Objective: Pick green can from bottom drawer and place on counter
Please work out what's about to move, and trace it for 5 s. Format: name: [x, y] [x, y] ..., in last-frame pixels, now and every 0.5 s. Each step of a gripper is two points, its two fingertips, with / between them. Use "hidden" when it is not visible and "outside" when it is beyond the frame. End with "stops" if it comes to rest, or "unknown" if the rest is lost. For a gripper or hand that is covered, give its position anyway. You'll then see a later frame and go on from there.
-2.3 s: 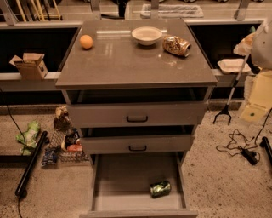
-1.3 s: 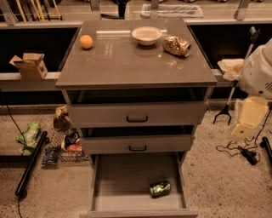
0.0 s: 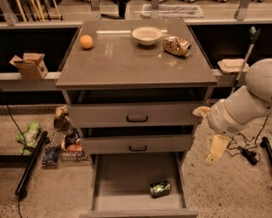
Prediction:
robot gripper: [193, 112]/[207, 163] [184, 124]/[197, 171] [175, 135]/[188, 179] [168, 145]/[180, 186] [165, 156]/[176, 194] [163, 163]/[173, 199] [161, 165]/[171, 200] [157, 167]/[166, 201] [154, 169]/[163, 202] [154, 172]/[163, 203] [156, 173]/[164, 204]

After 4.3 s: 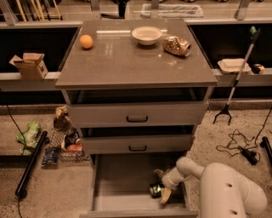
green can: [160, 189] [160, 189] [160, 189] [160, 189] [161, 190] [163, 186] [166, 182] [168, 179] [172, 173] [176, 165] [179, 155]
robot gripper: [154, 171]/[162, 203] [155, 172]/[163, 204] [156, 174]/[164, 203] [157, 177]/[163, 201] [159, 180]/[162, 196] [161, 177]/[165, 193] [164, 173]/[168, 190] [166, 171]/[171, 188] [169, 165]/[175, 182] [173, 156]/[180, 174] [176, 146]/[185, 165]

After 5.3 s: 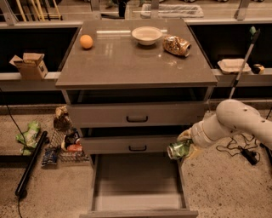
green can: [181, 149] [181, 132] [181, 106] [183, 93] [176, 80] [164, 66] [156, 53] [150, 52] [145, 56] [142, 58] [141, 58]
robot gripper: [178, 139]/[187, 159] [177, 122]/[188, 142] [176, 95]/[188, 116] [178, 81]/[190, 104] [171, 68]/[183, 90] [160, 55]/[171, 76] [153, 42]/[160, 63] [148, 41]/[151, 61] [144, 46]/[144, 64] [142, 48]/[141, 66] [141, 48]/[140, 66]

